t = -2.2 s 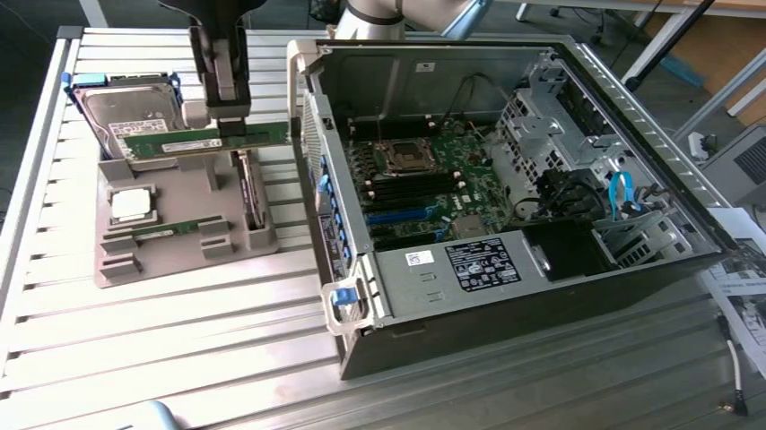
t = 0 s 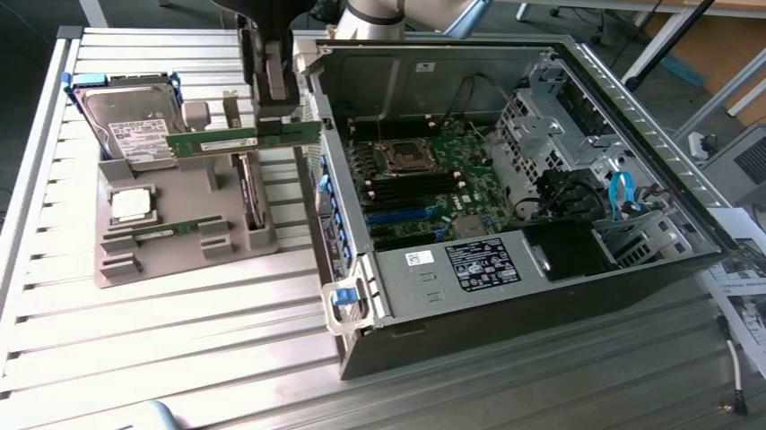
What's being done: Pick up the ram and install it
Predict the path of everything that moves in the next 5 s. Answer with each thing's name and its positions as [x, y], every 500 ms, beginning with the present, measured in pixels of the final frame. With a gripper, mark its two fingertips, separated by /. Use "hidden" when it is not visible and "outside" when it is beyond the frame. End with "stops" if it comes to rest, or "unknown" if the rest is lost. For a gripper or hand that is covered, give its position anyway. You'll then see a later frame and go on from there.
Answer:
green RAM stick: [244, 140] [253, 139] [262, 139] [270, 139] [279, 139] [290, 137] [300, 137] [312, 137] [326, 137] [337, 137] [347, 136]
gripper: [273, 128]/[273, 129] [281, 128]/[281, 129] [290, 128]/[290, 129] [298, 127]/[298, 129] [307, 127]/[307, 129] [316, 127]/[316, 129] [326, 127]/[326, 129] [337, 127]/[338, 129] [352, 127]/[352, 129] [361, 127]/[362, 128] [371, 127]/[371, 128]

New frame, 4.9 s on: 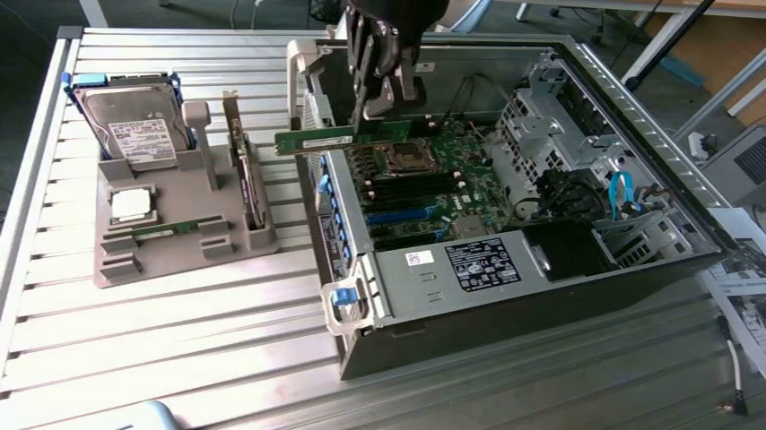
green RAM stick: [345, 136] [355, 136] [366, 136] [378, 136] [389, 135] [398, 135] [407, 135] [415, 135] [423, 135] [432, 134] [441, 134]
gripper: [369, 127]/[369, 128] [379, 127]/[379, 128] [390, 126]/[390, 128] [399, 126]/[400, 127] [409, 126]/[409, 127] [418, 126]/[419, 127] [427, 126]/[427, 127] [436, 126]/[436, 127] [445, 126]/[445, 127] [454, 125]/[455, 127] [464, 125]/[465, 127]

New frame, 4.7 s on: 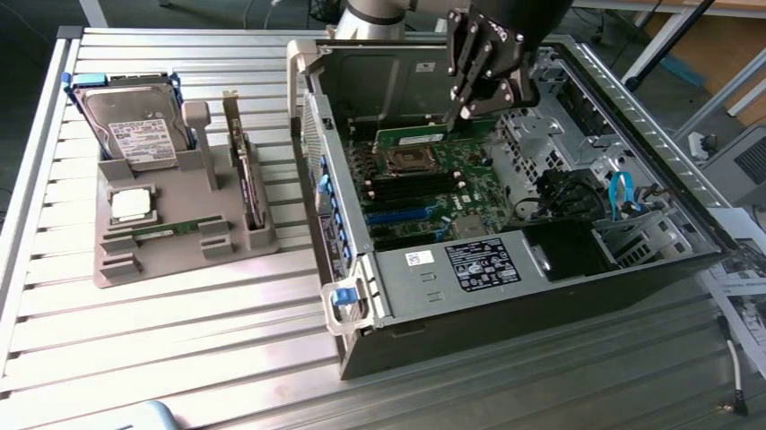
green RAM stick: [436, 134] [445, 134] [455, 134] [464, 134] stops
gripper: [458, 125]/[458, 127] [468, 125]/[468, 126] [479, 125]/[480, 126] stops

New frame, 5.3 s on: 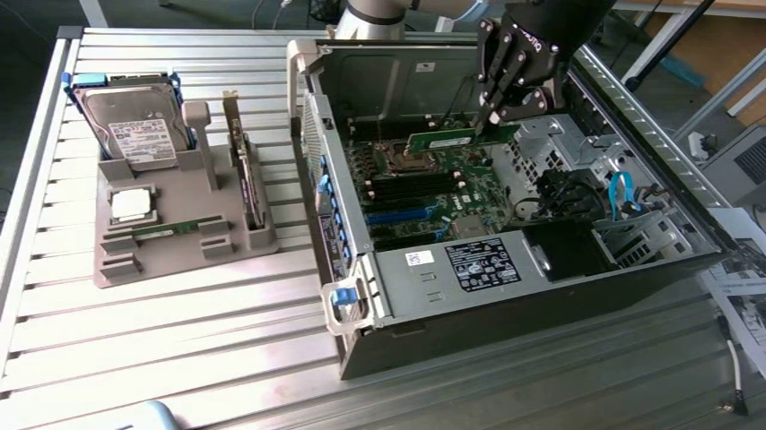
green RAM stick: [463, 139] [462, 138] [461, 134] [458, 131] [456, 129] [455, 126] stops
gripper: [484, 129]/[484, 130] [483, 128]/[484, 129] [482, 126]/[482, 127] [480, 123]/[480, 124] [478, 120]/[479, 121] [476, 116]/[477, 117] [474, 114]/[475, 115] [473, 112]/[474, 113] [473, 112]/[474, 113] [472, 114]/[473, 115] [470, 119]/[471, 120]

